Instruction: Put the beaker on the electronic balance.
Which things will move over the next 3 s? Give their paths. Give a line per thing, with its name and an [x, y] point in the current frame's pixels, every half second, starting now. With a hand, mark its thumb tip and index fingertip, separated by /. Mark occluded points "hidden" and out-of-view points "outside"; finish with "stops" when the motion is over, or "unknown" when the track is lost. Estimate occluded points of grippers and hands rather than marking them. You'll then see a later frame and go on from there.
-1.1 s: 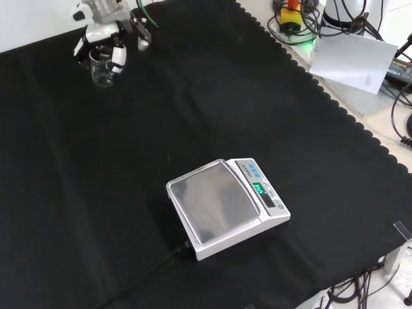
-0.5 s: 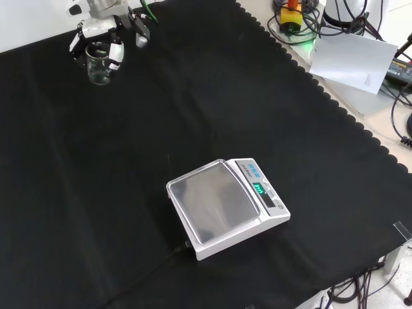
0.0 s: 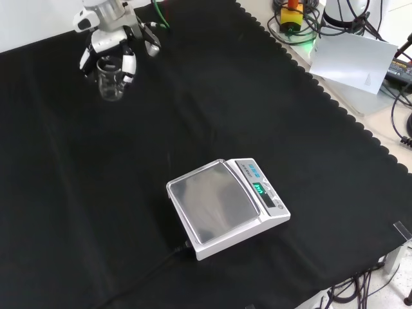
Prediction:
clear glass beaker: [110, 79] [131, 114] [163, 135] [194, 156] [213, 170] [214, 174] [210, 175]
white five-fingered robot hand: [122, 85]/[94, 79] [147, 125]/[113, 117] [180, 142]/[147, 141] [213, 159]/[180, 165] [233, 171]/[201, 182] [234, 174]/[202, 189] [232, 168]/[182, 195]

